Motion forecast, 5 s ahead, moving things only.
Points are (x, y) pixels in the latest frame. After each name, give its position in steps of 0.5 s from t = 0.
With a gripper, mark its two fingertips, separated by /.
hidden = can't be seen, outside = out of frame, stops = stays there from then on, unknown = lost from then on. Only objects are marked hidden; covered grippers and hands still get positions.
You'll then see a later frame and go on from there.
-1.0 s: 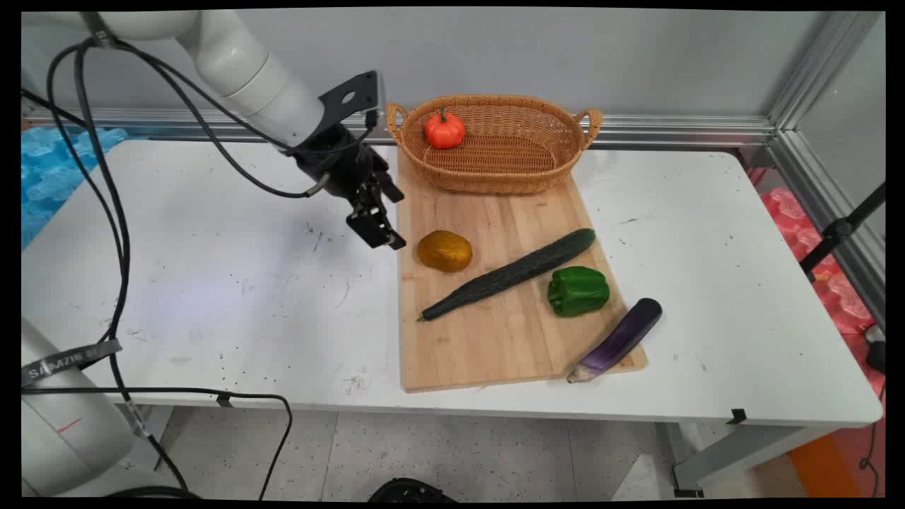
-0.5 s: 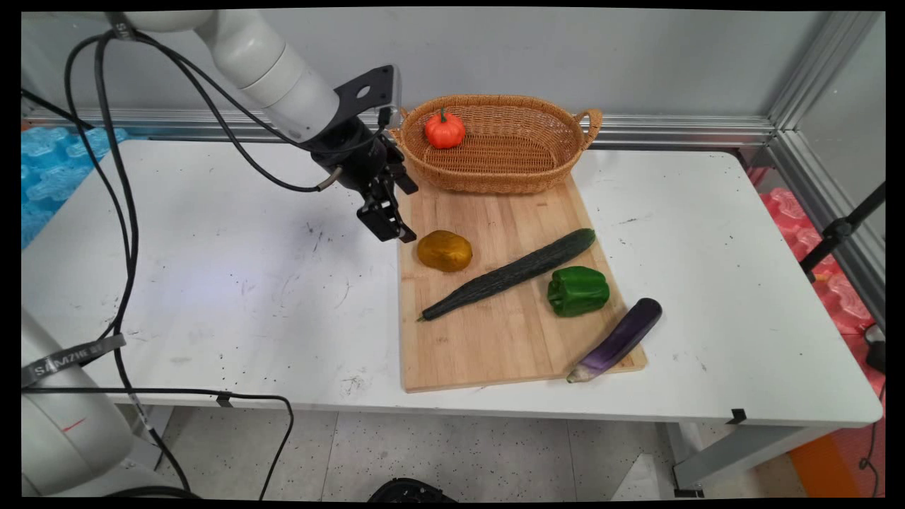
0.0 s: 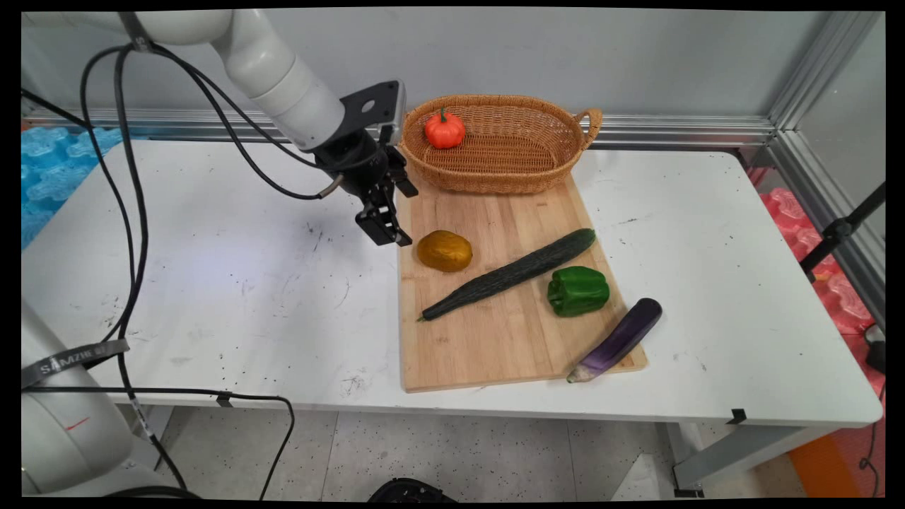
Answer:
yellow-brown potato: (444, 250) (444, 250) (444, 250) (444, 250) (447, 250) (473, 208) (496, 159) (506, 134) (508, 127) stops
robot gripper: (407, 242)/(413, 194) (423, 250)/(431, 204) (440, 259)/(448, 213) (449, 269)/(455, 228) (452, 267)/(452, 232) (481, 226)/(478, 192) (504, 178)/(499, 145) (513, 152)/(508, 121) (515, 144)/(510, 114) stops

